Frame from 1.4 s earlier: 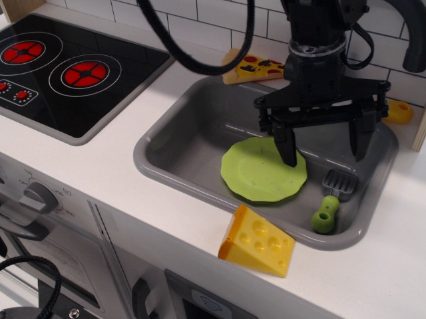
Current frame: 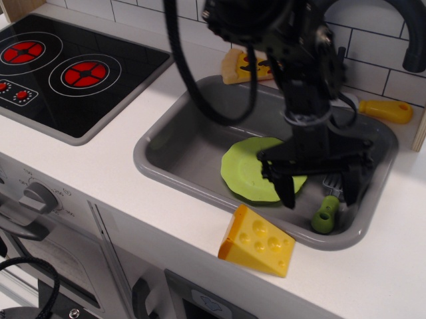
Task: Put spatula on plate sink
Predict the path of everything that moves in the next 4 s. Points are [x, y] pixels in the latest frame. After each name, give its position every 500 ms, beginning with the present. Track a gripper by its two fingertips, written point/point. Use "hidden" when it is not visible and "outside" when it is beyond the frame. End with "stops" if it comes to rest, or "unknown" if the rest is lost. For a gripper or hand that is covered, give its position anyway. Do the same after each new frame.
green-handled gray spatula: [333, 201] [333, 200] [328, 198] [324, 201] [331, 189] [295, 168] [275, 157] [274, 166] [274, 167]
black robot gripper: [290, 207]/[351, 205] [288, 217]/[345, 215] [293, 227]/[336, 224] [297, 229]/[332, 227] [309, 221]/[343, 219] [273, 200]/[305, 198] [249, 181]/[286, 177] [234, 175]/[287, 170] [237, 154]/[298, 146]

